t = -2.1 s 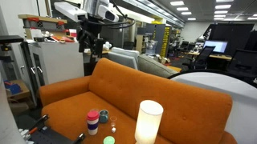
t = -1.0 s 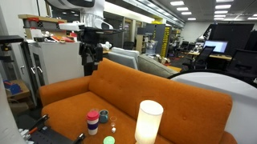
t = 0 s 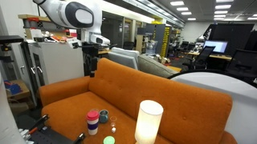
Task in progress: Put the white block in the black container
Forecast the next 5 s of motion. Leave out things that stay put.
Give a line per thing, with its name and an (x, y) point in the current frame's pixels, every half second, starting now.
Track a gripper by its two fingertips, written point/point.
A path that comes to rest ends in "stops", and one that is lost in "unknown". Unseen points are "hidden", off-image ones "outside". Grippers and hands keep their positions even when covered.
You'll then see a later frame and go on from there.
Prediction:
gripper: (93, 77)/(89, 71) (94, 81)/(90, 75) (92, 83)/(90, 78) (91, 95)/(94, 90) (93, 96)/(96, 90) (91, 97)/(96, 92) (95, 107)/(103, 102) (97, 110)/(106, 106) (98, 110)/(107, 106) (101, 119)/(111, 116) (105, 125)/(114, 122)

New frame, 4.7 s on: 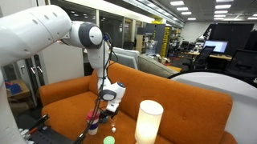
small white block: (114, 130) (114, 130) (114, 130) (114, 130) (114, 130) (114, 130) (114, 130) (114, 130) (115, 130) (119, 127) (119, 114)
gripper: (102, 121)/(111, 119) (106, 125)/(115, 122) (105, 126)/(114, 123) (106, 127)/(114, 124) (108, 129)/(117, 126) (110, 131)/(118, 127) (110, 131)/(118, 127) (112, 131)/(116, 129) (114, 131)/(116, 130) (117, 129)/(120, 128) (119, 117)/(122, 115)

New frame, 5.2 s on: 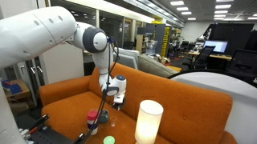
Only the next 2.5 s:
small white block: (118, 108) (109, 102) (100, 102) (96, 107) (95, 108) (95, 110)
gripper: (117, 110)/(120, 108) (108, 103)/(110, 101) (99, 103)/(100, 101) (96, 108)/(97, 106) (95, 111)/(96, 109) (95, 111)/(97, 107)

